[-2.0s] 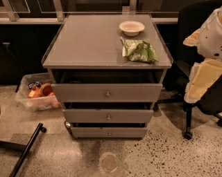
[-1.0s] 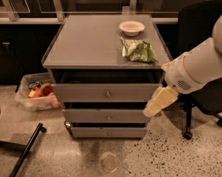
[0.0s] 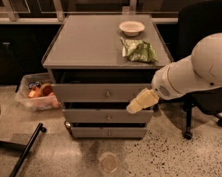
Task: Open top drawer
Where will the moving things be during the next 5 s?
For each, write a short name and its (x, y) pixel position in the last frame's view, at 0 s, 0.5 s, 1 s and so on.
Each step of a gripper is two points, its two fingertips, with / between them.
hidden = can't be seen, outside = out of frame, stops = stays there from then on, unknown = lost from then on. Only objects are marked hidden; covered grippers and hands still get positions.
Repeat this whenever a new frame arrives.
robot gripper with yellow fingers: (130, 111)/(128, 108) (124, 109)/(123, 106) (114, 107)/(113, 104) (113, 99)/(113, 96) (118, 91)/(118, 88) (117, 87)/(118, 85) (116, 84)/(116, 82) (115, 83)/(115, 81) (114, 83)/(114, 81) stops

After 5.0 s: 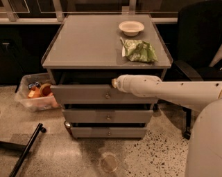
gray drawer with metal knob: (107, 87) (107, 89) (107, 90) (107, 90) (107, 91) (107, 92) (107, 93) (107, 93) (106, 95) (106, 98) (106, 103)
robot gripper with yellow fingers: (113, 84)/(113, 82) (114, 86)/(115, 84) (115, 88)/(115, 86) (115, 90)/(115, 87) (115, 92)/(116, 90) (116, 94)/(116, 91) (116, 95)/(116, 93) (116, 97)/(116, 94) (116, 101)/(115, 98) (115, 106)/(114, 104) (116, 117)/(114, 115)

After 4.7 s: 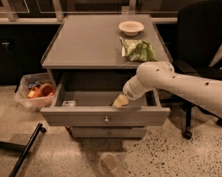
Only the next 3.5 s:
gray drawer with metal knob: (106, 99) (106, 104) (106, 106) (106, 106) (106, 106) (106, 106) (106, 106) (105, 112)
robot gripper with yellow fingers: (114, 108)/(113, 105) (119, 117)/(117, 115) (126, 118)/(124, 116) (129, 118)/(127, 116) (133, 118)/(130, 116) (135, 119)/(133, 117) (135, 122)/(133, 120) (137, 133)/(134, 131)

